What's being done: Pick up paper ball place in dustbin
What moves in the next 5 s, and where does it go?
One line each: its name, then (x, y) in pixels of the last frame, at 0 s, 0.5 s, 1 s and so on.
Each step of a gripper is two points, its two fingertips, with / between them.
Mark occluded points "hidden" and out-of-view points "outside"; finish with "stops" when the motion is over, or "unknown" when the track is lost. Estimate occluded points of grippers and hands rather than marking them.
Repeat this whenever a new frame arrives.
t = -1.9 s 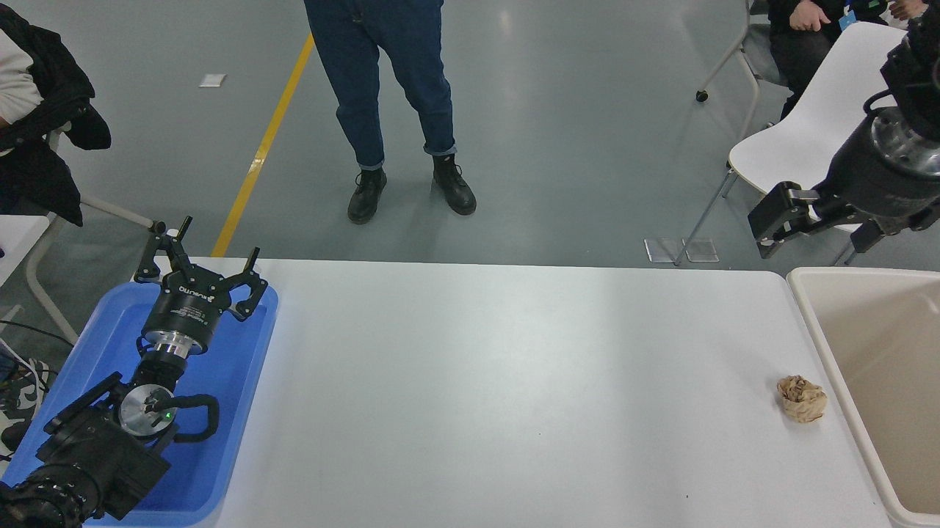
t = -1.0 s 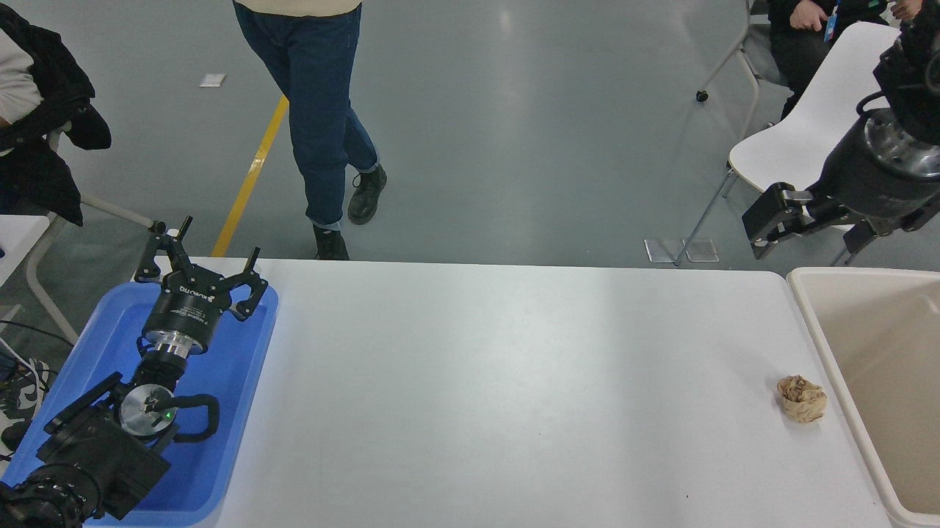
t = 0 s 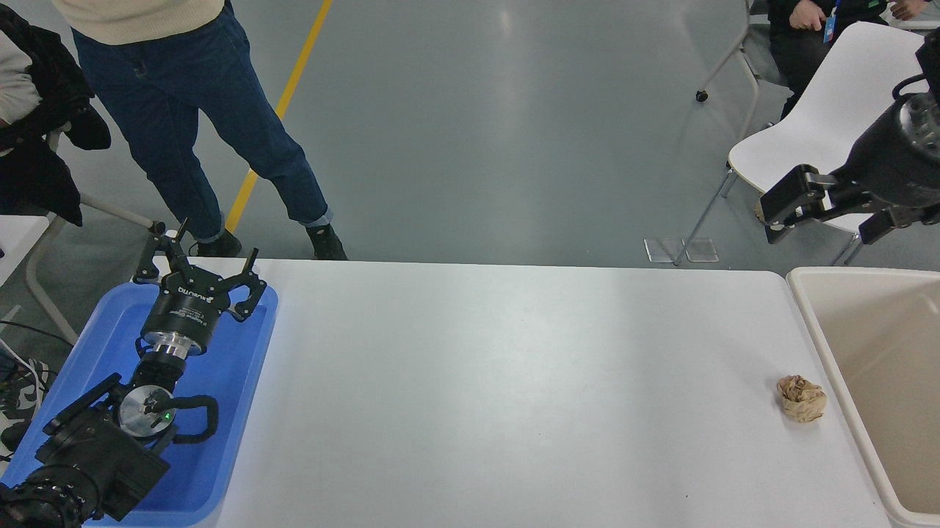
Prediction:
robot's right gripper: (775, 240)/(862, 241) (781, 290)/(866, 297) (785, 346)/(861, 359) (791, 369)/(860, 388) (792, 382)/(857, 406) (786, 381)/(848, 407) (774, 384)/(834, 410) (773, 382)/(831, 407) (794, 408)/(803, 412) (802, 411)/(802, 411) (801, 424)/(801, 424)

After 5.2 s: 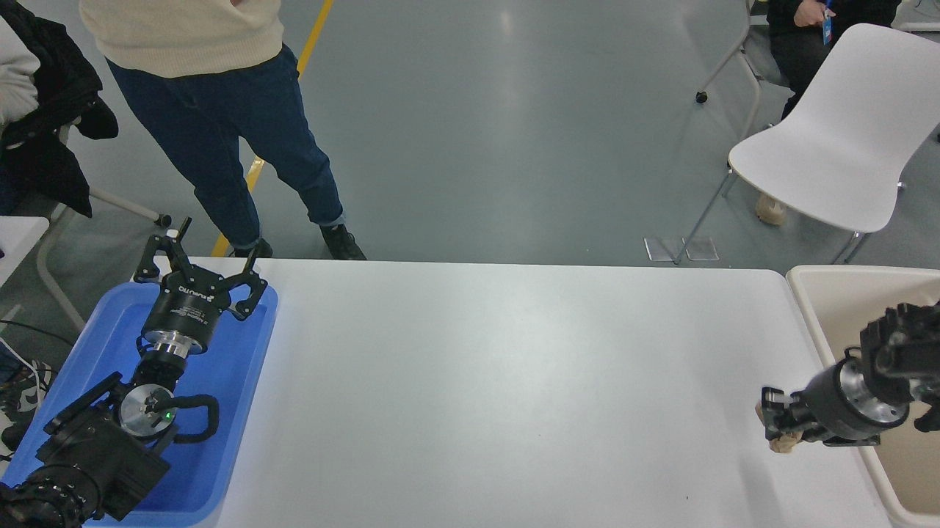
crumpled brown paper ball: (781, 425) (754, 366) (770, 275) (812, 254) (927, 261) hidden hidden hidden hidden hidden hidden
robot's right gripper: (778, 440)/(778, 440) (753, 380)/(753, 380) (769, 285)/(769, 285) (798, 267)/(798, 267) outside outside outside outside outside outside outside

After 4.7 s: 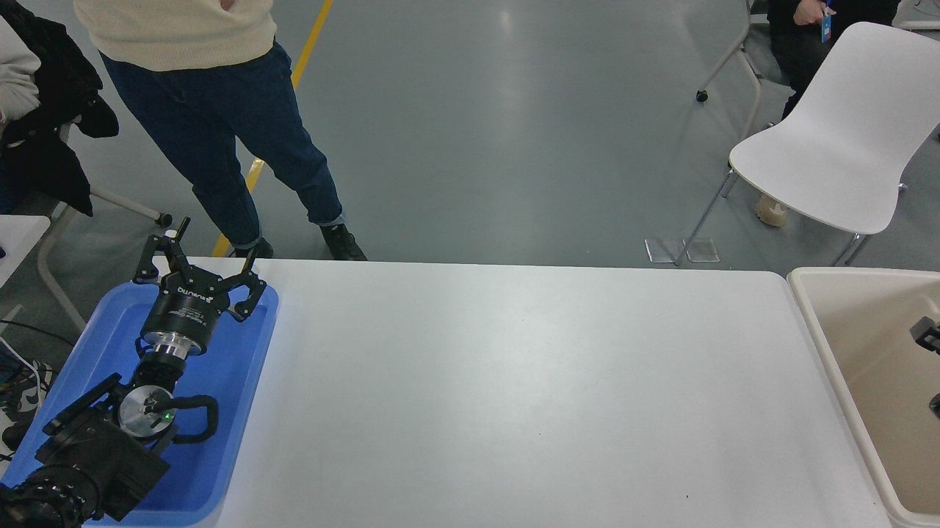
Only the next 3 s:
robot's right gripper: outside outside outside (871, 320)/(916, 368) (788, 248)/(784, 302) (770, 199)/(725, 243) (764, 202)/(712, 240)

